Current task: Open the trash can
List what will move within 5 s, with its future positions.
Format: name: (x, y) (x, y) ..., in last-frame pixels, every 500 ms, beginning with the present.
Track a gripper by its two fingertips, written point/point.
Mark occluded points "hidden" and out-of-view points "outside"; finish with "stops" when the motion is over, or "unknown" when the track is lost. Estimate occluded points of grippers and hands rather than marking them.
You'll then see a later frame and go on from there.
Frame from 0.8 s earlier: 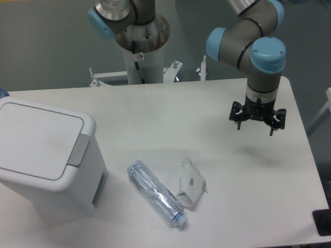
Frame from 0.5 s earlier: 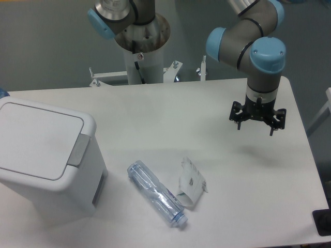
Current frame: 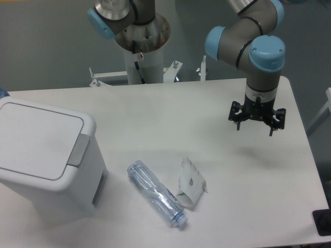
white trash can lid: (37, 141) (37, 141) (37, 141) (37, 141) (37, 141) (37, 141) (36, 140) (33, 137) (18, 127) (3, 118) (3, 118)
gripper: (270, 133)/(240, 128) (254, 144)/(223, 139) (230, 154)/(197, 153) (218, 168)/(180, 169) (166, 160)/(125, 157) (128, 160)/(88, 154) (118, 160)/(77, 152) (121, 161)/(81, 154) (122, 161)/(83, 155) (122, 160)/(82, 154) (165, 160)/(124, 157)

